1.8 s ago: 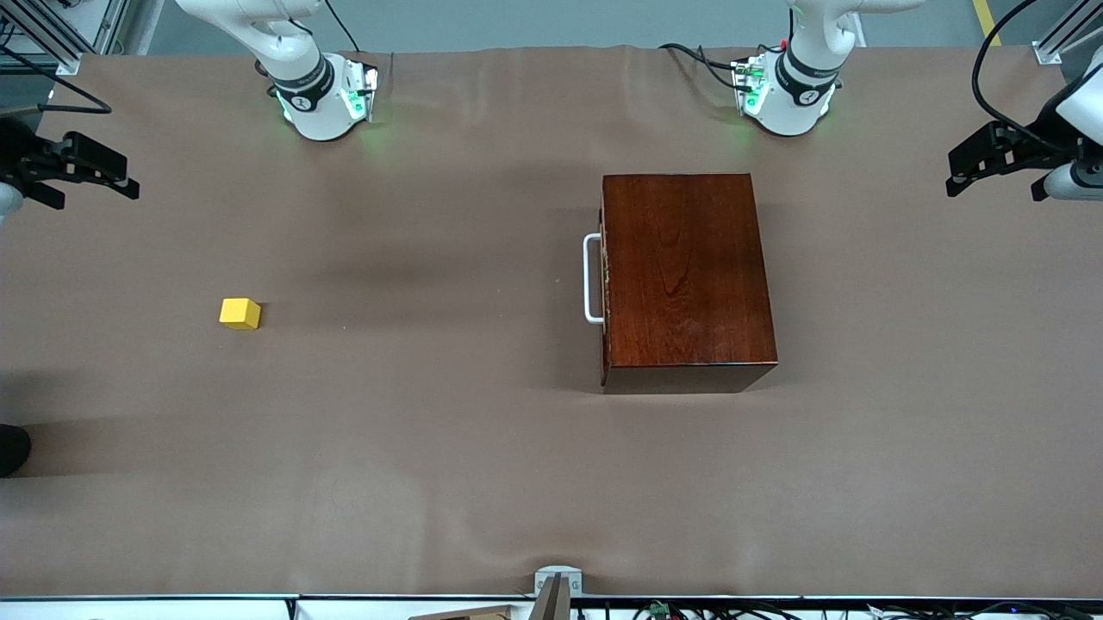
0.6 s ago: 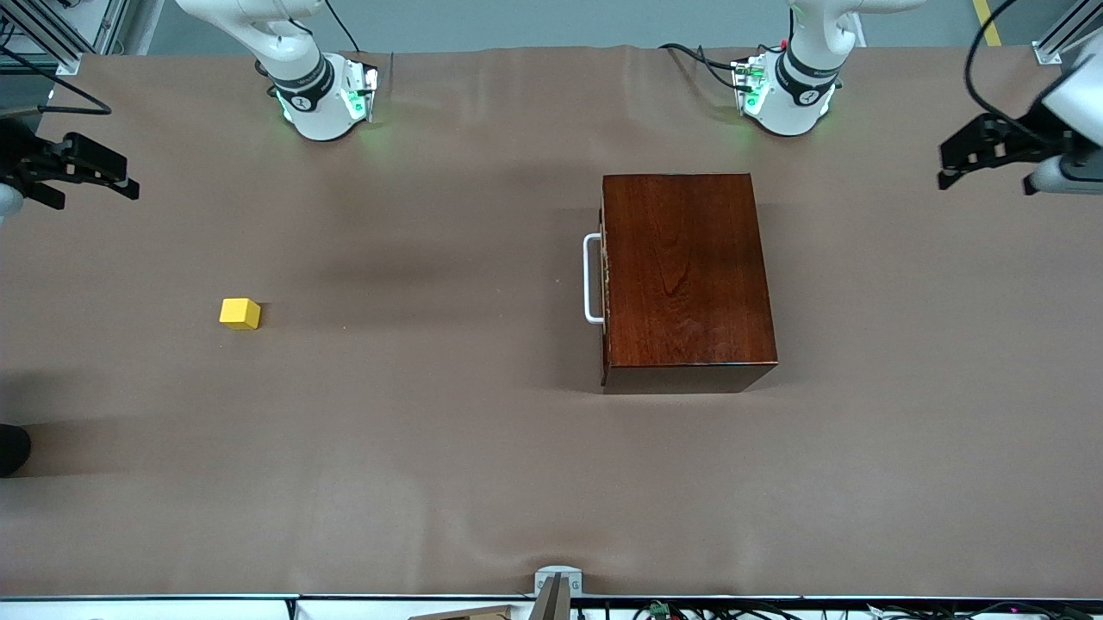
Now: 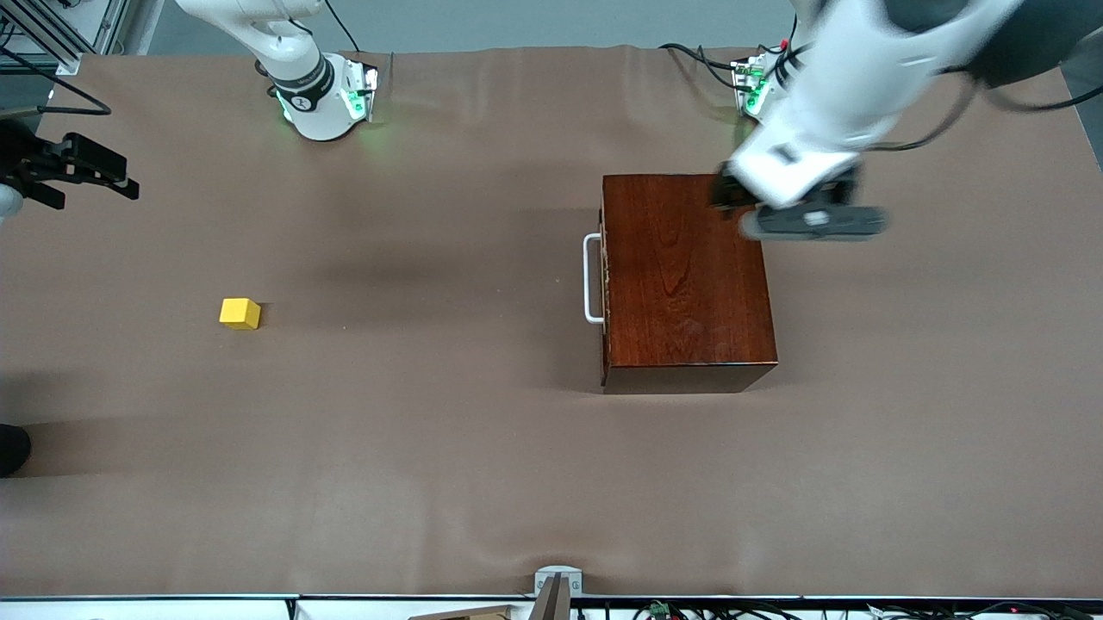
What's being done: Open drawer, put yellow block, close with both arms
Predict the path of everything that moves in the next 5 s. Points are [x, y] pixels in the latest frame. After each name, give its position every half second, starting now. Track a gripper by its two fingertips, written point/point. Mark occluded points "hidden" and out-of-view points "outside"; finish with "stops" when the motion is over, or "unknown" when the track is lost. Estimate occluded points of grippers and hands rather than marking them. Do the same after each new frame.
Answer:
wooden drawer with white handle: [674, 281] [674, 281] [674, 281] [674, 281] [674, 281] [674, 281] [673, 281] [666, 281] [646, 281] [623, 282] [612, 282]
robot's left gripper: [731, 214]/[801, 215] [580, 255]/[640, 260] [536, 268]/[587, 268] [536, 272]/[584, 267] [539, 272]/[584, 266] [545, 271]/[590, 264] [551, 271]/[595, 264] [539, 279]/[584, 271] [514, 278]/[560, 268] [489, 281]/[535, 269] [476, 284]/[523, 271]

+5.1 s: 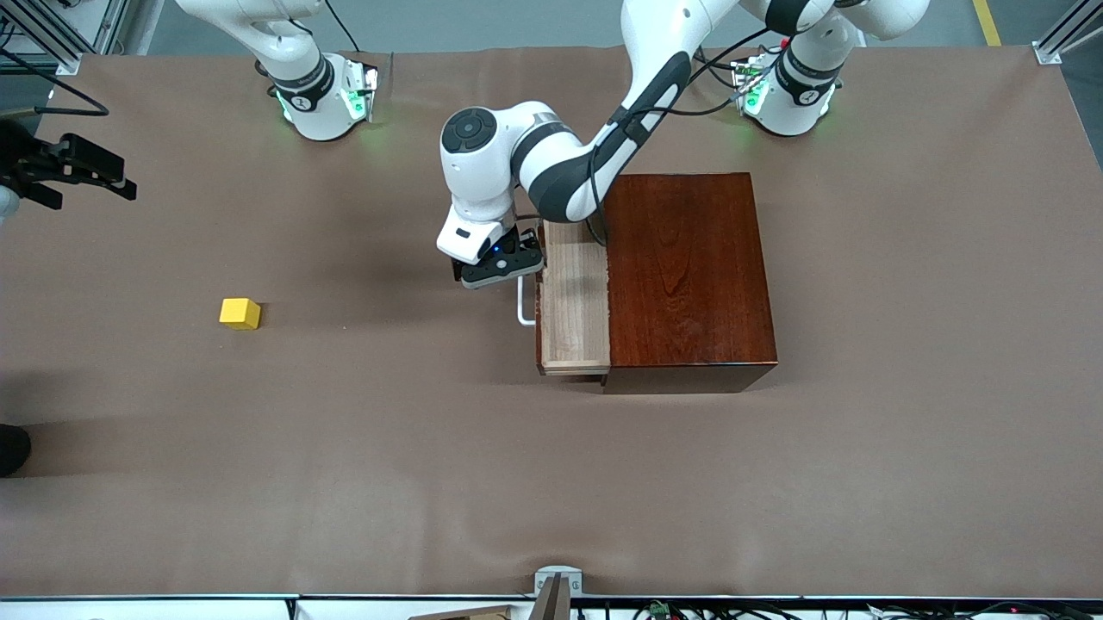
robot's left gripper: [476, 285]/[522, 272] [483, 297]/[531, 282] [549, 299]/[606, 275] [730, 277]/[795, 245] [871, 261]/[948, 239] [942, 209]/[1025, 196] [946, 202]/[1029, 195] [946, 201]/[1029, 197] [955, 202]/[1035, 199] [948, 202]/[1027, 200] [946, 187]/[1024, 185]
robot's right gripper: [63, 202]/[132, 193] [45, 201]/[114, 196] [52, 224]/[117, 222] [73, 263]/[135, 261] [95, 289]/[153, 289] [127, 298]/[180, 301] [146, 301]/[196, 306] [177, 311]/[222, 315] [195, 315]/[239, 319] [207, 317]/[250, 319] [213, 315]/[251, 316]

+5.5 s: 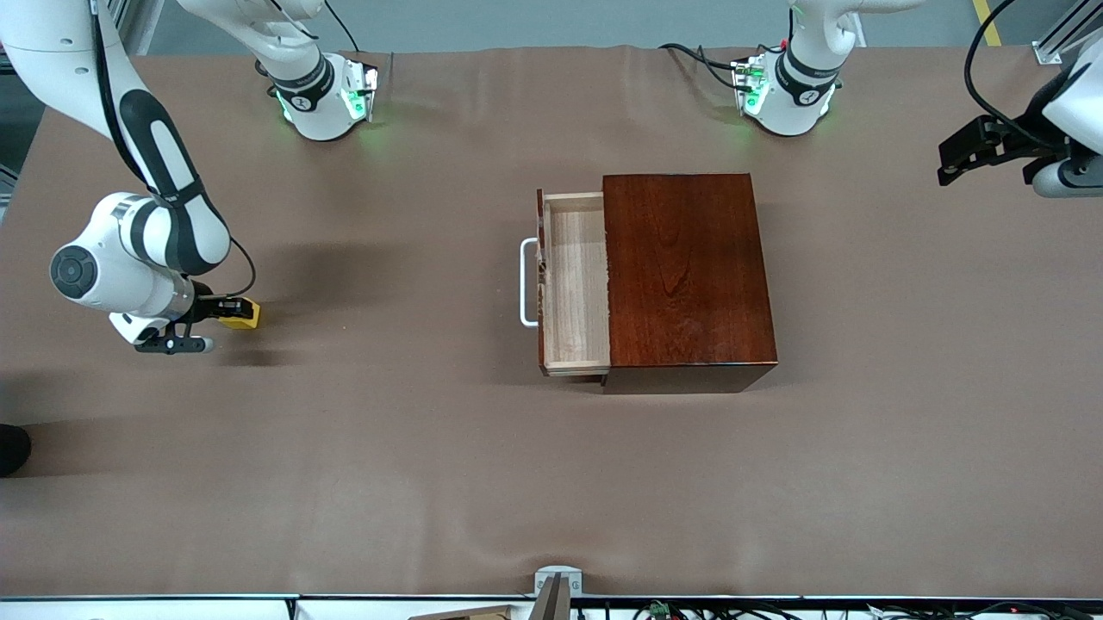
yellow block: [240, 313] [238, 306] [237, 298] [238, 291] [298, 277] [358, 263] [419, 250] [487, 255] [542, 257] [569, 251] [573, 258]
robot's left gripper: [943, 179]/[1023, 178] [940, 177]/[1020, 176] [969, 180]/[1048, 175] [962, 181]/[1040, 176] [962, 181]/[1040, 176] [961, 183]/[1039, 178] [960, 185]/[1037, 180] [960, 185]/[1037, 181] [959, 186]/[1036, 181] [952, 188]/[1030, 184] [907, 192]/[983, 192]
robot's right gripper: [222, 313]/[246, 313] [213, 306]/[238, 306] [197, 300]/[223, 300] [218, 289]/[246, 293] [259, 273]/[286, 284] [340, 252]/[364, 270] [406, 242]/[423, 266] [483, 237]/[493, 264] [534, 247]/[540, 276] [563, 237]/[569, 264] [565, 249]/[572, 275]

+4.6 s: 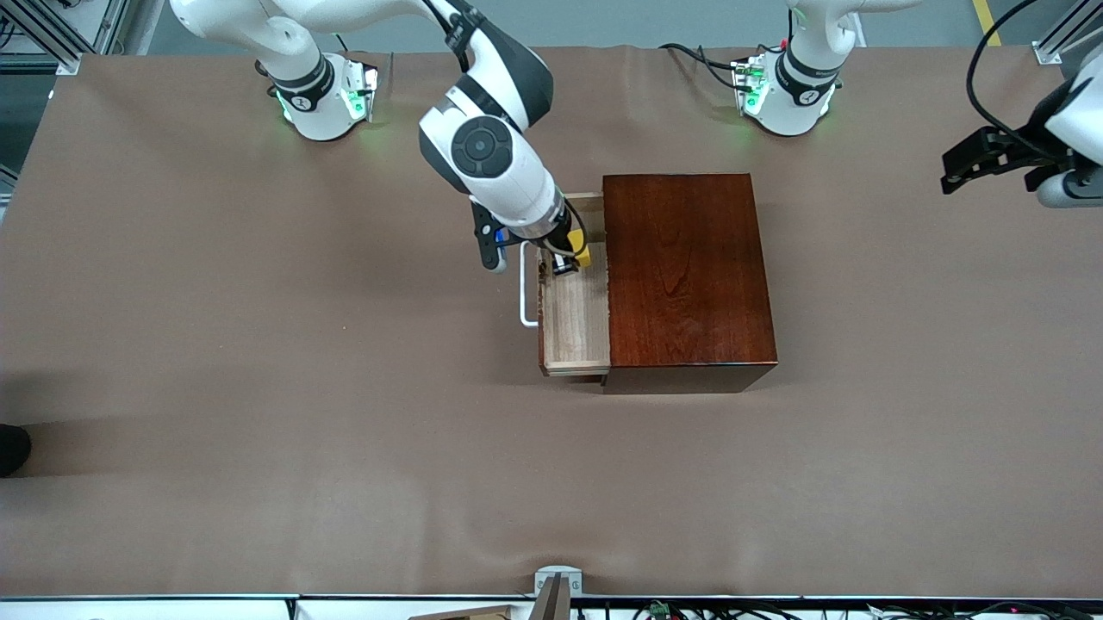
wooden drawer with white handle: [612, 282] [612, 282] [612, 282] [612, 282] [612, 282] [612, 282] [612, 282] [612, 282] [612, 282] [624, 282] [642, 281]
robot's left gripper: [946, 188]/[1024, 185] [897, 196]/[973, 196] [832, 226]/[904, 227] [752, 253]/[819, 255] [710, 263]/[774, 263] [611, 269]/[669, 257] [521, 293]/[565, 263] [479, 310]/[510, 274] [481, 321]/[503, 284] [494, 323]/[512, 284] [518, 324]/[533, 282]
robot's right gripper: [566, 238]/[573, 265] [564, 250]/[571, 276] [563, 249]/[571, 286] [550, 236]/[560, 285] [516, 245]/[529, 295] [454, 247]/[482, 296] [397, 248]/[432, 294] [325, 244]/[366, 288] [250, 216]/[307, 246] [149, 207]/[217, 219] [80, 202]/[152, 204]

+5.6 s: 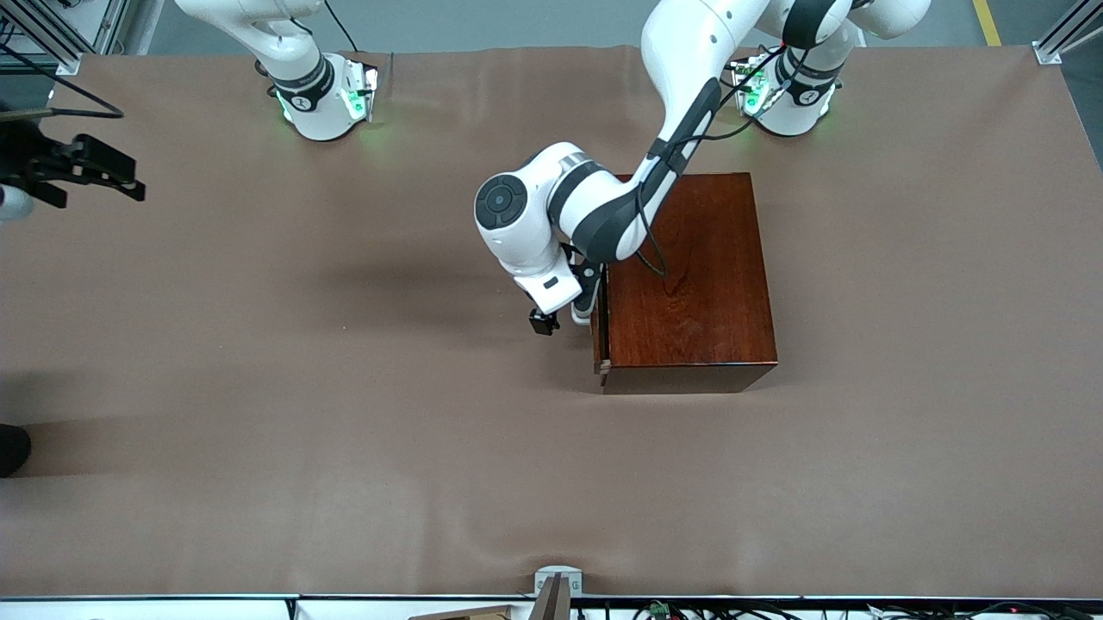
robot's left gripper: [555, 325]/[566, 280] [569, 320]/[578, 274] [569, 320]/[578, 274] [566, 319]/[576, 274] [568, 322]/[577, 272] [608, 310]/[623, 255] [660, 277]/[690, 224] [731, 247]/[780, 200] [807, 224]/[872, 191] [869, 219]/[945, 202] [945, 224]/[1029, 218]
robot's right gripper: [66, 201]/[139, 194] [36, 203]/[111, 195] [31, 196]/[108, 187] stops

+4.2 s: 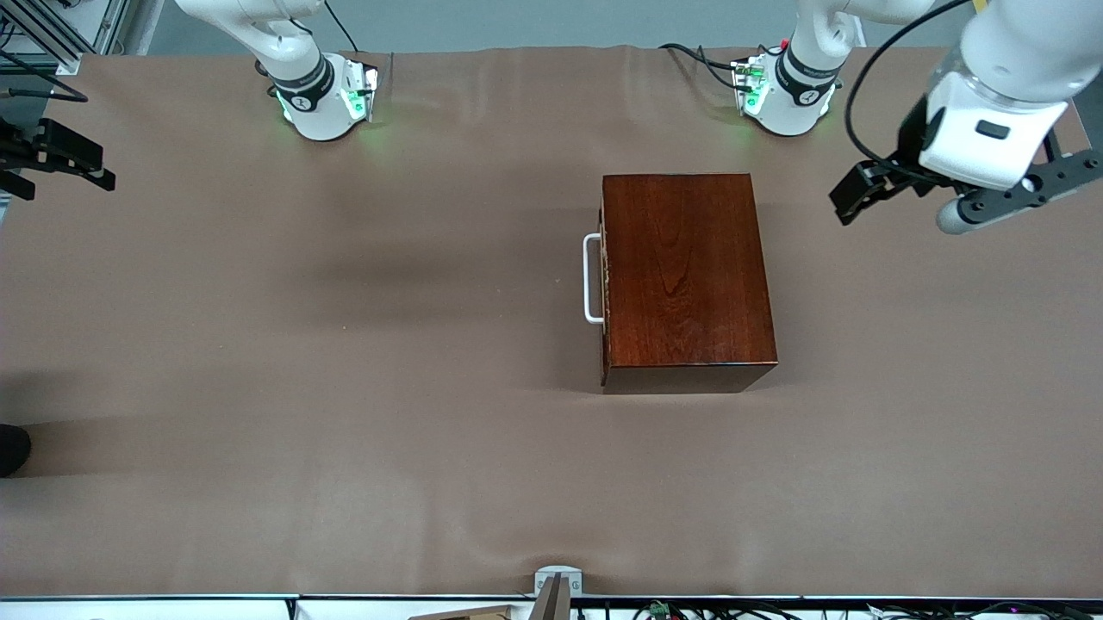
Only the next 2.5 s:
robot's left gripper: [842, 218]/[912, 192] [902, 222]/[983, 211] [966, 217]/[1053, 215] [962, 212]/[1046, 211] [954, 189]/[1037, 189] [942, 171]/[1023, 171]

